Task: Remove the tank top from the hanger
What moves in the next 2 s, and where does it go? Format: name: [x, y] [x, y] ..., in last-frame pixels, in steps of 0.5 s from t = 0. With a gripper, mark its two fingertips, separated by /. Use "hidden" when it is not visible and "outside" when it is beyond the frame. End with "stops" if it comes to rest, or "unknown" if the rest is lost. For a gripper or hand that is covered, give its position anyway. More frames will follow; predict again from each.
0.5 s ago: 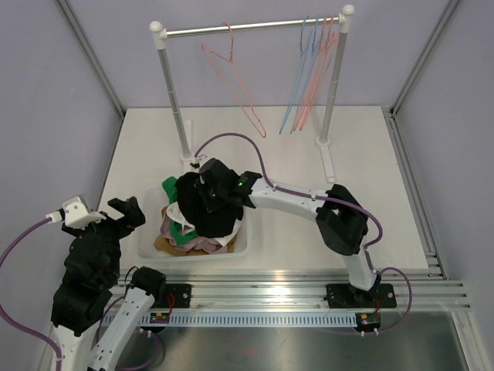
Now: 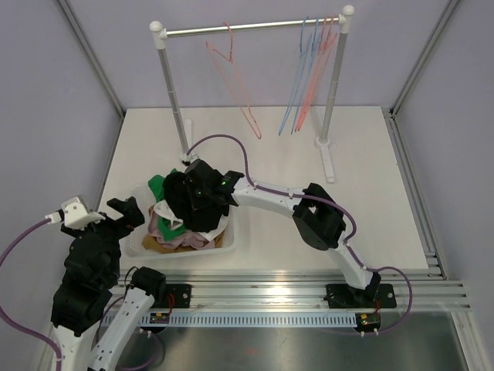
robot's left gripper: [102, 212]/[131, 197] [100, 213]/[129, 196] [99, 214]/[128, 197] [97, 215]/[130, 201] [102, 220]/[135, 207]
robot's right gripper: [193, 207]/[193, 207] [186, 211]/[198, 207] [203, 192]/[229, 181] [316, 173]/[350, 170] [354, 185]/[389, 184]

